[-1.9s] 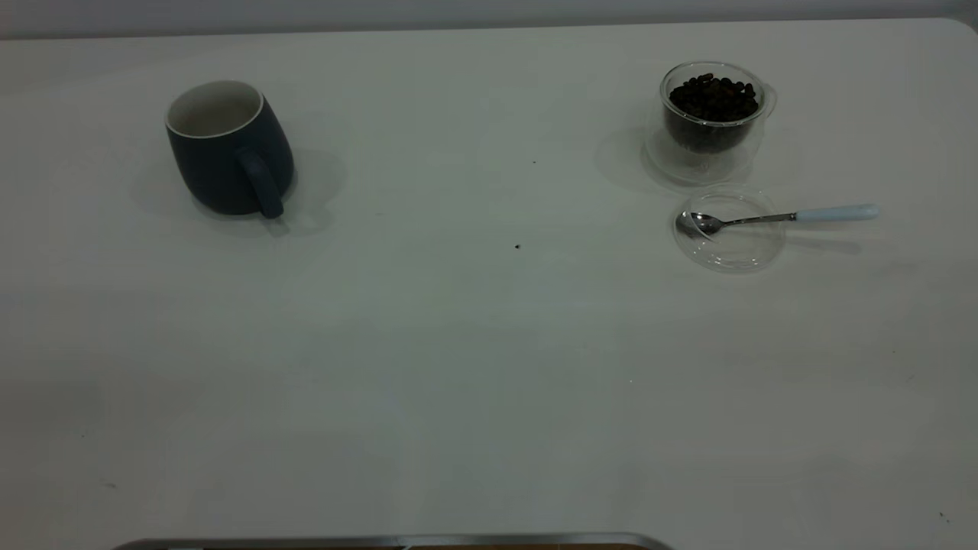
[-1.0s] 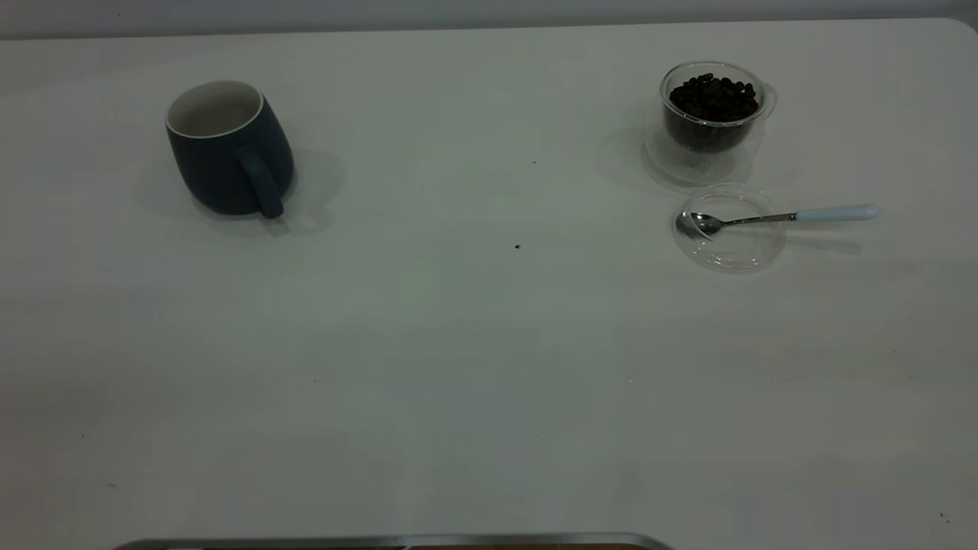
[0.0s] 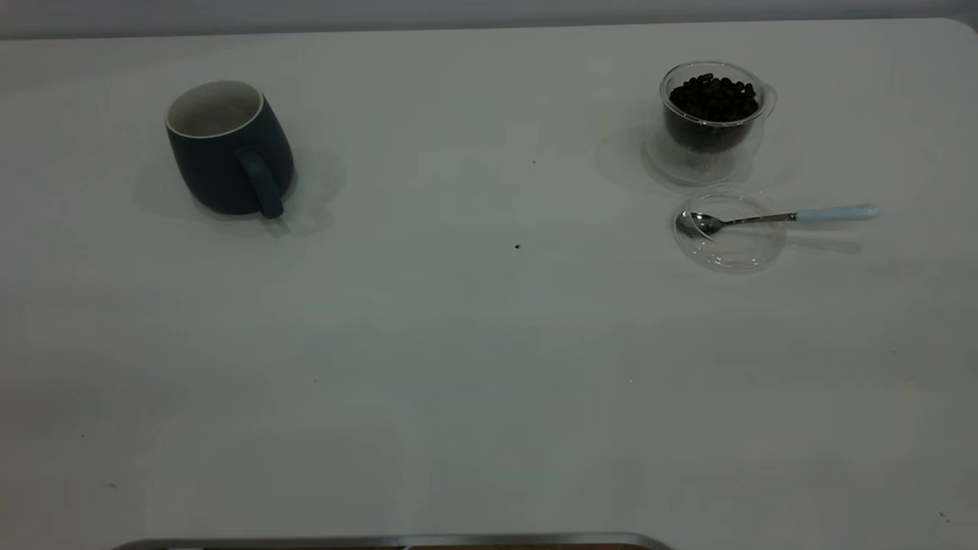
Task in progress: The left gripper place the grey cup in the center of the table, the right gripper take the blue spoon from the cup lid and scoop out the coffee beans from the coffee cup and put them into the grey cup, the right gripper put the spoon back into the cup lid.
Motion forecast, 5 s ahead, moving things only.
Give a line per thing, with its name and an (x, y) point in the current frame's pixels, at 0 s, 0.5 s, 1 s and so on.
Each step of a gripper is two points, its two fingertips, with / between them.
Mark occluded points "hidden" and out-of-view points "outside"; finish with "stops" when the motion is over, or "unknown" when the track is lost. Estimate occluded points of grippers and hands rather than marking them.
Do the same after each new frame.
dark grey mug: (231, 148) (231, 148) (231, 148) (231, 148) (231, 148) (232, 147) (283, 134) (346, 125) (410, 121) (466, 119) (470, 120)
robot's left gripper: outside outside outside outside outside/(24, 113) (136, 112)/(153, 150) (211, 101)/(223, 143) (277, 81)/(284, 127) (342, 106)/(346, 152) (394, 109)/(397, 156) (343, 95)/(346, 142)

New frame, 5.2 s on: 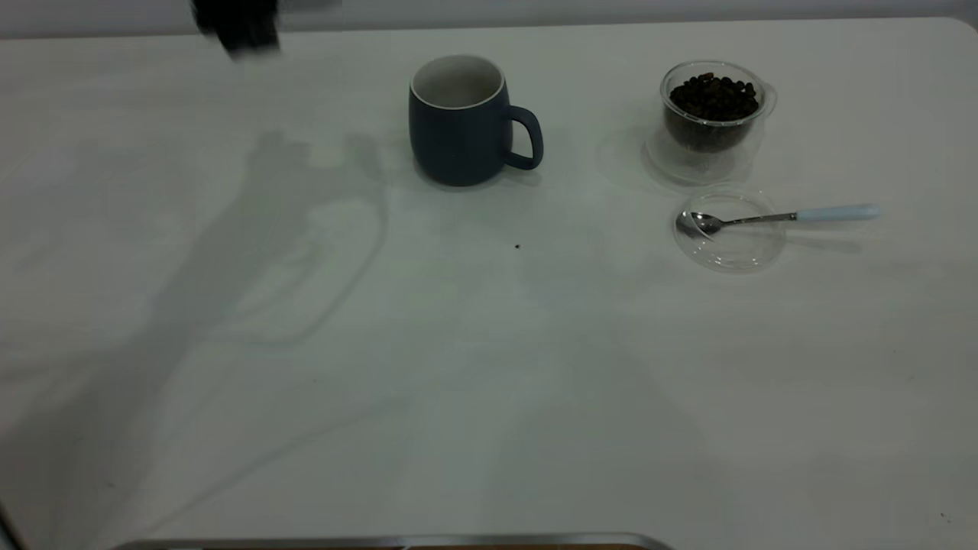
robot's left gripper: outside/(266, 42) outside outside outside outside outside outside stops
robot's right gripper: outside outside outside outside outside outside outside outside outside outside (937, 78)/outside

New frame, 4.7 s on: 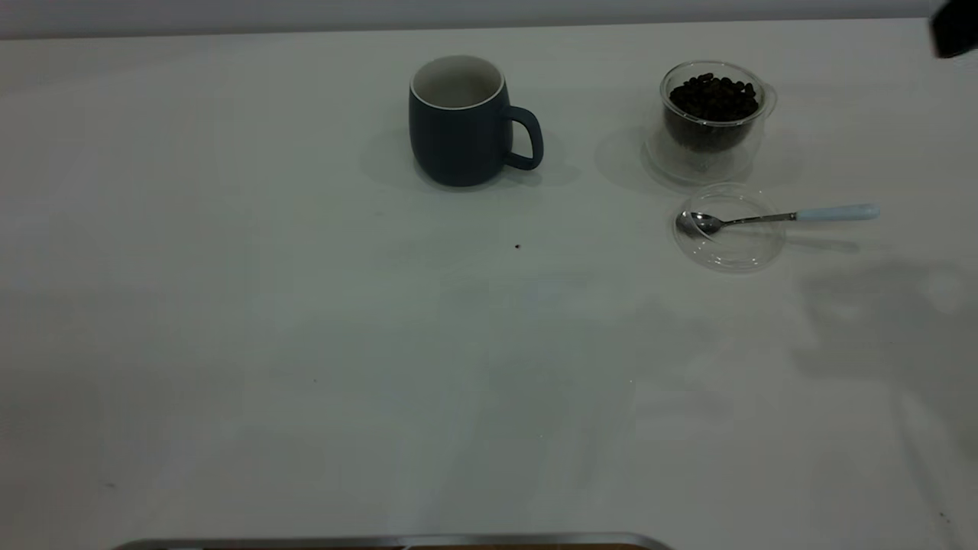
blue-handled spoon: (776, 220) (776, 220) (776, 220) (776, 220) (776, 220) (776, 220) (776, 220) (776, 220) (774, 216) (785, 184) (801, 118)
clear cup lid: (730, 231) (730, 231) (730, 231) (730, 231) (730, 231) (730, 231) (730, 231) (730, 228) (725, 226) (717, 224) (712, 223)
robot's right gripper: (942, 36)/outside (925, 119)/(968, 141) (894, 183)/(926, 205) (872, 165)/(903, 199) (850, 193)/(878, 230) (828, 194)/(849, 235) (787, 198)/(807, 237) (789, 201)/(805, 232) (791, 209)/(799, 226) (791, 210)/(793, 216) (843, 93)/(845, 100)

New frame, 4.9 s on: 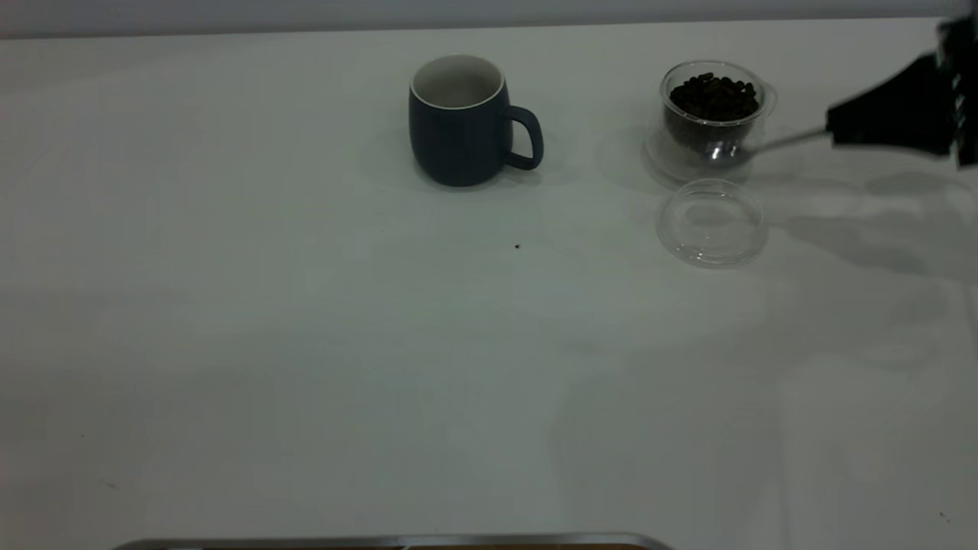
blue-handled spoon: (802, 139) (795, 10) (795, 70) (782, 78) (770, 87) (777, 89) (789, 87) (796, 73) (792, 53) (745, 22) (615, 7)
spoonful of coffee beans: (712, 101) (712, 101) (712, 101) (707, 103) (703, 105) (706, 105) (712, 103) (717, 87) (713, 65) (665, 35) (539, 19)
robot's right gripper: (833, 122)/(835, 128) outside (813, 56)/(817, 61) (791, 78)/(795, 84) (781, 84)/(784, 90) (786, 82)/(789, 88) (803, 82)/(805, 89) (825, 60)/(826, 69) (825, 49)/(826, 58) (787, 4)/(789, 14) outside/(638, 5)

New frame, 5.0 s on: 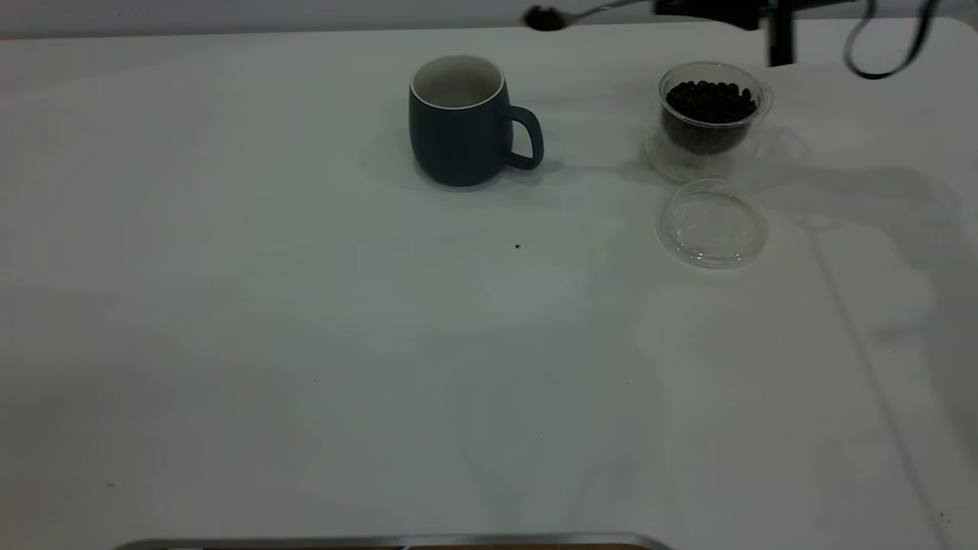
blue-handled spoon: (620, 6) (550, 12) (536, 22) (534, 29) hidden hidden hidden (780, 152) (774, 191) (771, 198) (770, 202)
spoonful of coffee beans: (544, 18) (475, 32) (465, 47) (461, 70) hidden hidden hidden hidden hidden hidden hidden
robot's right gripper: outside/(649, 4) outside/(559, 3) (554, 22)/(559, 29) (545, 21)/(550, 25) outside outside (847, 32)/(849, 39) (812, 145)/(815, 152) (797, 182)/(800, 189) (787, 195)/(790, 202) (786, 192)/(789, 201)

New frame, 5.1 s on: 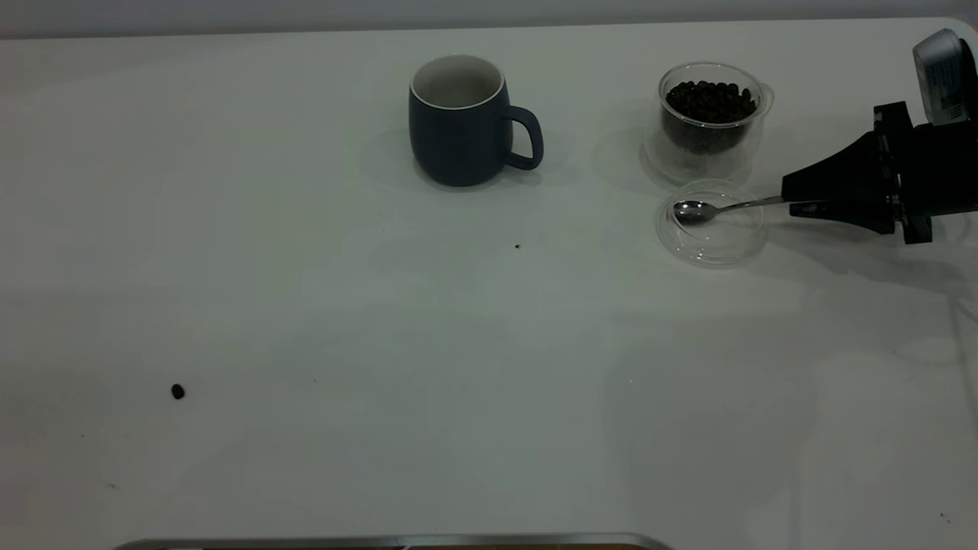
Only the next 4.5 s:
robot's right gripper: (784, 192)/(791, 207) (779, 181)/(797, 219) (792, 138)/(812, 170) (870, 25)/(905, 44) outside outside outside outside outside outside

